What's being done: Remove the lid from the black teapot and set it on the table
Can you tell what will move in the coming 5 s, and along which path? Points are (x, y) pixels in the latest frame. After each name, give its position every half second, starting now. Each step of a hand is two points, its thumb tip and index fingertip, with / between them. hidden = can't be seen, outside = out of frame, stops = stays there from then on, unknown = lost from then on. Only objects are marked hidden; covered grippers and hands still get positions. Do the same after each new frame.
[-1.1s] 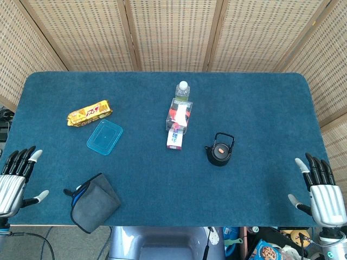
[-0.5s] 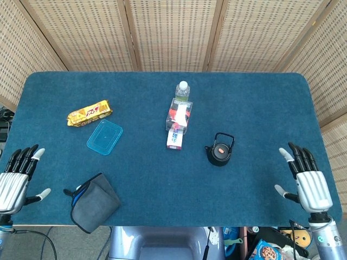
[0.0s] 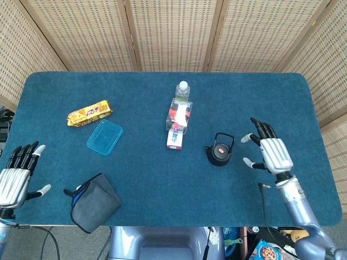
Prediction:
black teapot lid with orange knob: (221, 151) (221, 151) (221, 151) (221, 151) (221, 151) (222, 151) (223, 151) (221, 153) (216, 173) (210, 184) (211, 183)
right robot hand: (244, 159)/(242, 141) (221, 153)/(221, 141) (218, 152)/(217, 143) (219, 154)/(219, 145) (221, 154)/(220, 147) (223, 153)/(222, 148) (224, 154)/(224, 149) (223, 155)/(222, 150) (218, 176)/(216, 170) (214, 188)/(207, 179) (220, 189)/(201, 163)

